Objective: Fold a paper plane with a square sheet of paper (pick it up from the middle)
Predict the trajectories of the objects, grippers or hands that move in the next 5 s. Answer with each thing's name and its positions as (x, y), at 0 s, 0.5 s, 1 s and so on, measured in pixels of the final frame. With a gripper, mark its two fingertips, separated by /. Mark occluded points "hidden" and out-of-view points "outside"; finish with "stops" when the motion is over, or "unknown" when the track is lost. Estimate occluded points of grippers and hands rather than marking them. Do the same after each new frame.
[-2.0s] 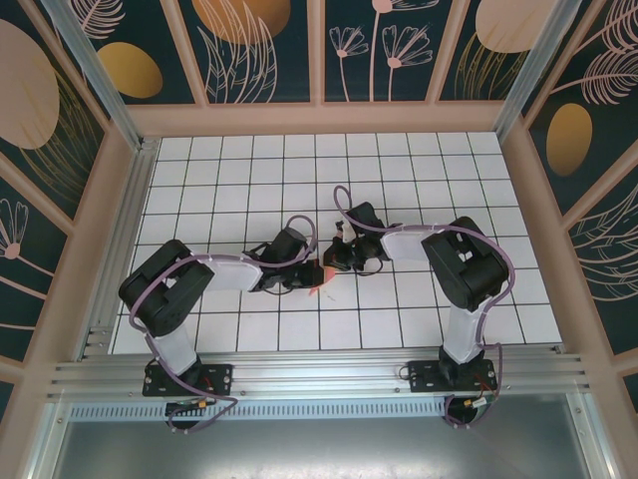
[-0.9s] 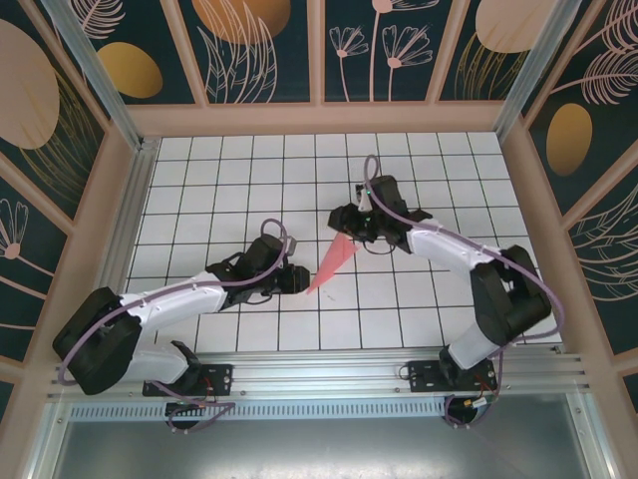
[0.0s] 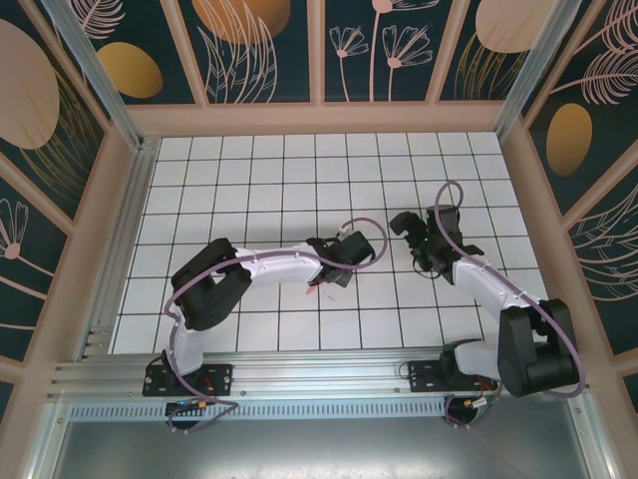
pink paper plane: (335, 258) (332, 258) (329, 250) (324, 252) (323, 254) (323, 254) (321, 254) stops
robot's left gripper: (329, 262)/(339, 267) (330, 262)/(334, 265) (327, 255)/(328, 255) (310, 254)/(310, 254) (313, 253)/(313, 253) (313, 253)/(313, 253) (312, 255)/(312, 255) (310, 255)/(310, 255) (310, 256)/(310, 256) (305, 261)/(305, 261) (305, 264)/(305, 264)
robot's right gripper: (396, 224)/(415, 250) (396, 224)/(415, 250) (392, 225)/(412, 250) (351, 239)/(370, 249) (328, 240)/(334, 242) (333, 245)/(342, 248) (332, 251)/(341, 254) (329, 248)/(339, 251) (327, 249)/(334, 251) (333, 250)/(334, 250) (337, 256)/(341, 257)

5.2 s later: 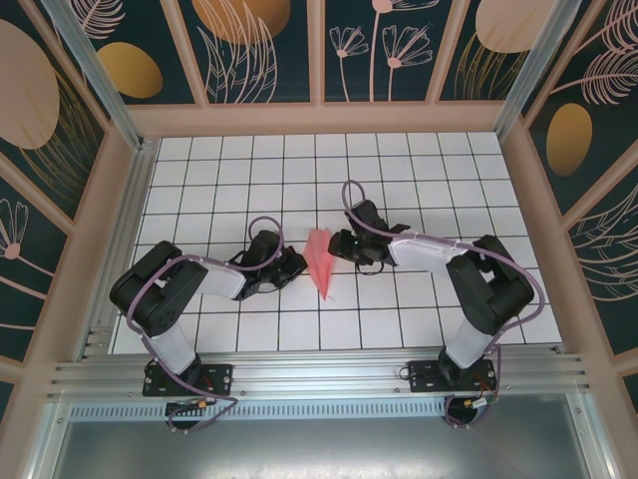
robot's right gripper: (333, 249)/(346, 253) (320, 254)/(334, 255) (317, 261)/(334, 260) (319, 261)/(334, 261) (318, 274)/(334, 273) (314, 274)/(334, 273) (320, 272)/(335, 272) (317, 272)/(329, 272) (318, 273)/(331, 273) (316, 278)/(327, 278) (320, 277)/(326, 277)

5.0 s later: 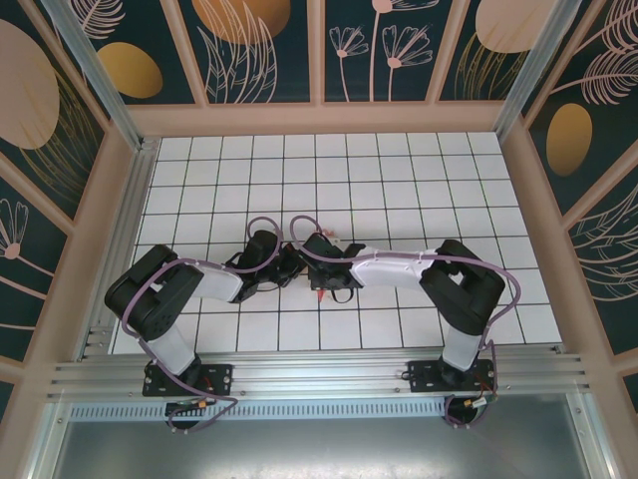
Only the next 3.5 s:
pink paper plane: (324, 261) (351, 229) (350, 200) stops
robot's left gripper: (309, 261)/(309, 261) (285, 252)/(297, 239) (254, 250)/(270, 234) (236, 235)/(257, 218) (167, 222)/(199, 202) (152, 246)/(187, 231) (165, 225)/(201, 216) (164, 223)/(199, 214)
robot's right gripper: (320, 277)/(326, 277) (349, 248)/(350, 248) (350, 213)/(351, 213) (345, 194)/(368, 196) (443, 191)/(477, 207) (441, 215)/(475, 227) (439, 210)/(474, 219) (438, 213)/(472, 221)

